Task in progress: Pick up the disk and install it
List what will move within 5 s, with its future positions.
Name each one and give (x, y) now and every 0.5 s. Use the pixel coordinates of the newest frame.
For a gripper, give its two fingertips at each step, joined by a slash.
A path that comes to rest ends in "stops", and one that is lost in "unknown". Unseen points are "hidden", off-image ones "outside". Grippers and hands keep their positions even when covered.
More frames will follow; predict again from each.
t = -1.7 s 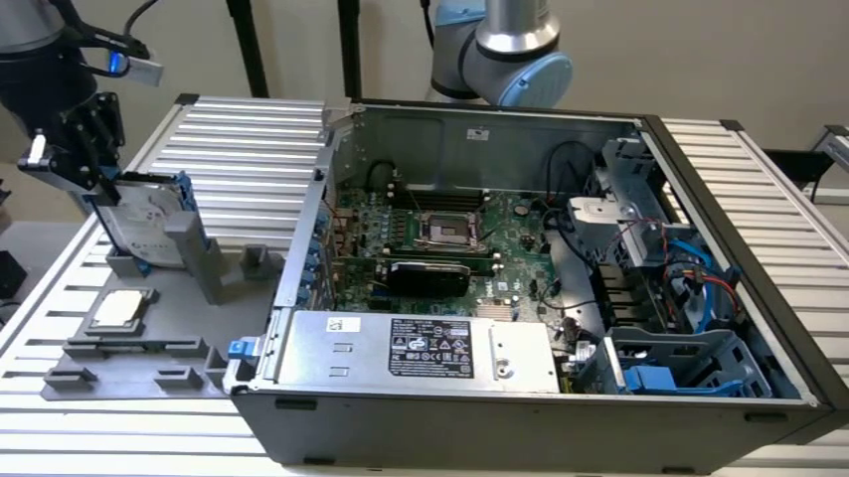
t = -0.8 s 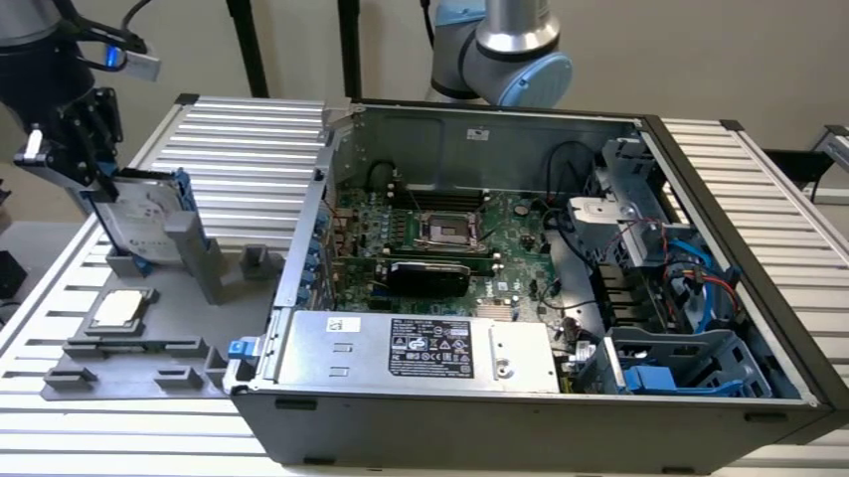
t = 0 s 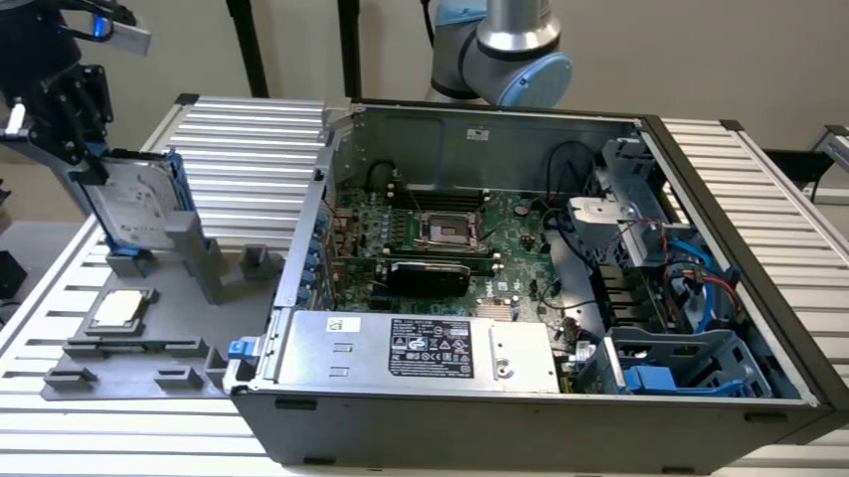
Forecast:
hard disk in blue caddy: (141, 204) (135, 189) (130, 173) (125, 158) (120, 143) (128, 131) (145, 121) (162, 112) (180, 108) (199, 104) (214, 100)
gripper: (106, 166)/(96, 180) (96, 149)/(86, 162) (86, 131)/(75, 144) (76, 111)/(64, 124) (81, 94)/(69, 107) (96, 81)/(85, 94) (115, 70)/(104, 83) (136, 65)/(126, 78) (156, 61)/(146, 73) (174, 57)/(165, 69) (188, 52)/(180, 65)

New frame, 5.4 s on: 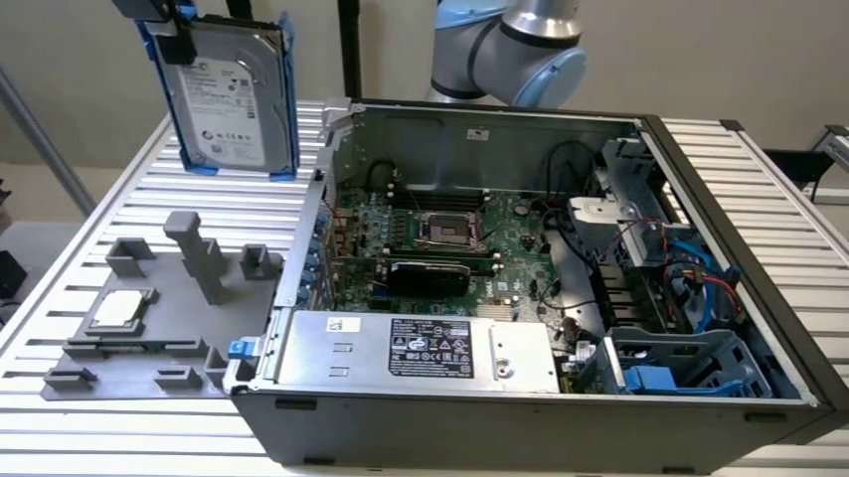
hard disk in blue caddy: (227, 98) (243, 98) (260, 101) (279, 105) (305, 111) (330, 116) (355, 121) (380, 126) (405, 132) (430, 138) (456, 145)
gripper: (200, 50)/(192, 63) (216, 49)/(208, 62) (233, 52)/(226, 65) (254, 58)/(248, 72) (280, 63)/(275, 78) (307, 68)/(303, 83) (333, 73)/(330, 88) (356, 78)/(354, 94) (379, 84)/(378, 101) (404, 91)/(405, 108) (430, 99)/(431, 116)

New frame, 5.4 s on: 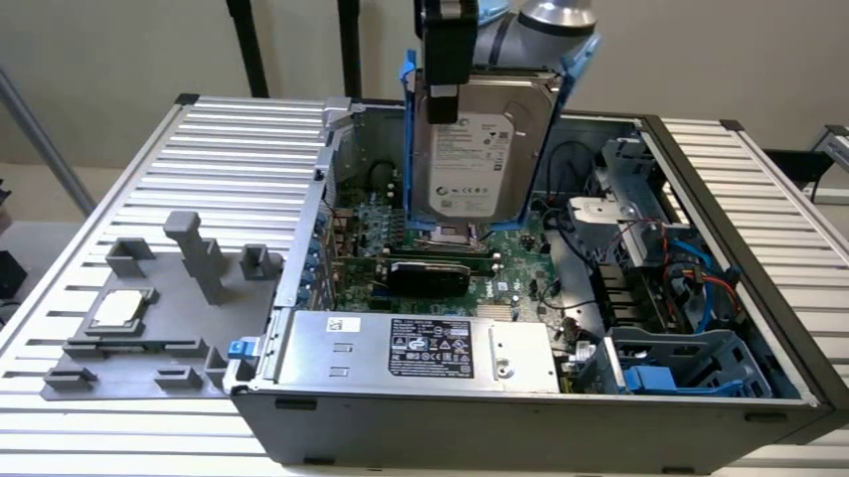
hard disk in blue caddy: (476, 150) (505, 159) (538, 168) (569, 176) (601, 187) (633, 196) (671, 221) (714, 257) (725, 268) (736, 279) (742, 288)
gripper: (451, 105)/(454, 123) (481, 114)/(485, 132) (511, 122)/(517, 141) (543, 130)/(550, 149) (576, 139)/(585, 159) (608, 149)/(619, 170) (668, 181)/(683, 205) (691, 206)/(708, 233) (709, 221)/(728, 250) (738, 229)/(759, 259) (734, 238)/(754, 267)

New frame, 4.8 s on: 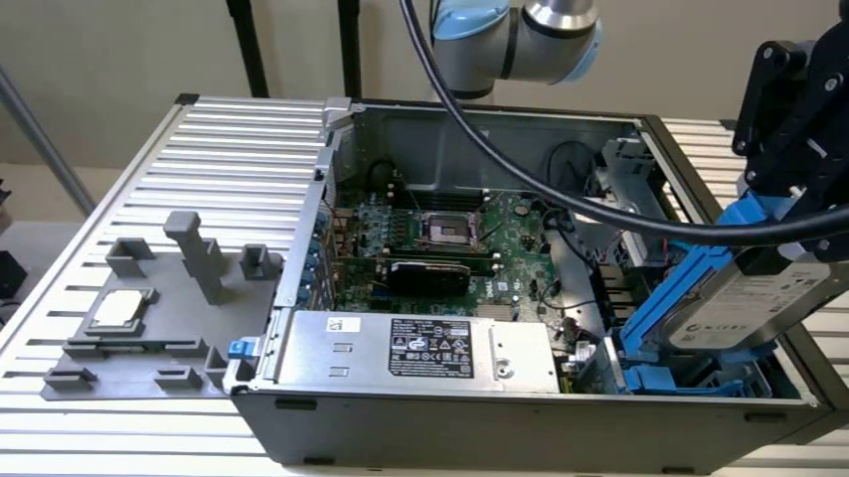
hard disk in blue caddy: (743, 286) (741, 291) (739, 289) (737, 288) (736, 289) (735, 290) (734, 292) (734, 293) (732, 294) stops
gripper: (737, 234)/(757, 264) (733, 239)/(752, 269) (731, 237)/(750, 266) (728, 236)/(748, 265) (727, 238)/(746, 267) (727, 240)/(746, 269) (727, 241)/(745, 270) (726, 243)/(744, 271) (724, 245)/(741, 273) stops

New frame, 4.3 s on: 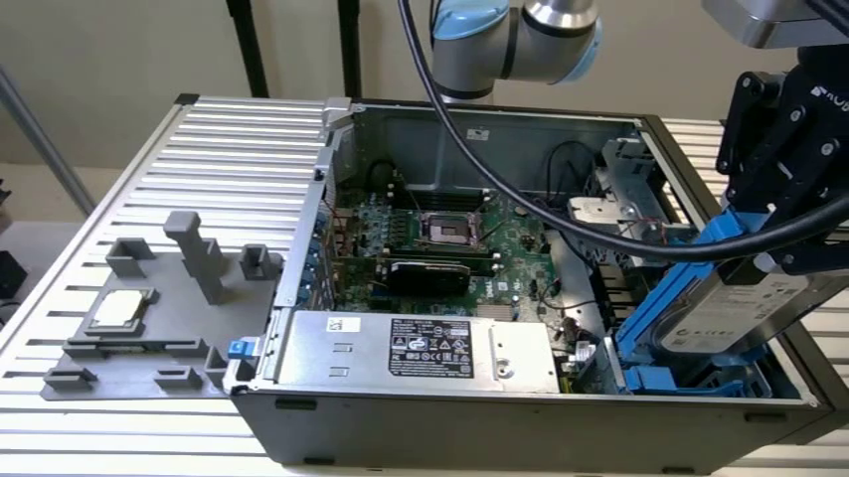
hard disk in blue caddy: (731, 295) (728, 297) (726, 300) (722, 303) (719, 307) (716, 311) (712, 314) (708, 319) (704, 323) (699, 327) (680, 349)
gripper: (723, 245)/(740, 273) (720, 245)/(737, 273) (718, 248)/(734, 276) (715, 251)/(731, 279) (710, 255)/(726, 282) (705, 260)/(720, 287) (700, 266)/(714, 294) (694, 273)/(709, 300) (689, 278)/(703, 305) (684, 282)/(698, 309) (681, 284)/(695, 312)

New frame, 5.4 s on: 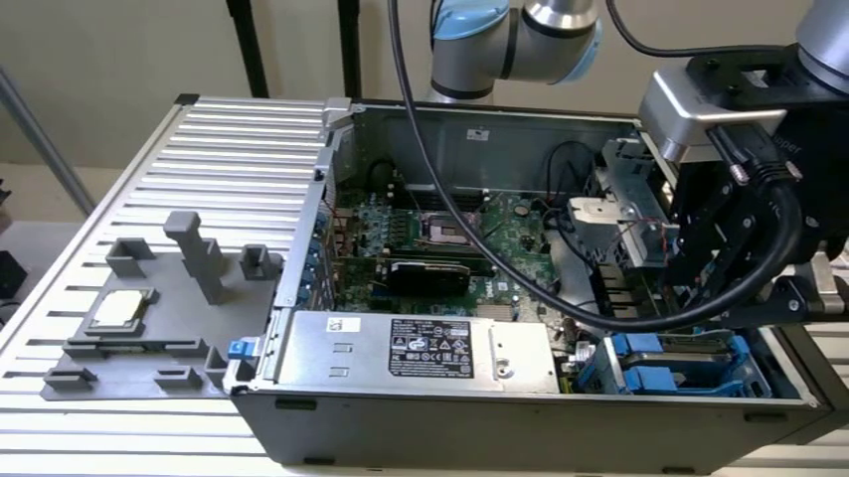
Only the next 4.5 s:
gripper: (678, 281)/(696, 318) (684, 282)/(703, 318) (686, 282)/(704, 318) (686, 282)/(705, 318) (686, 282)/(705, 318) (690, 282)/(708, 318) (712, 285)/(732, 320) (720, 284)/(739, 319) (715, 288)/(724, 305) (722, 298)/(724, 301)

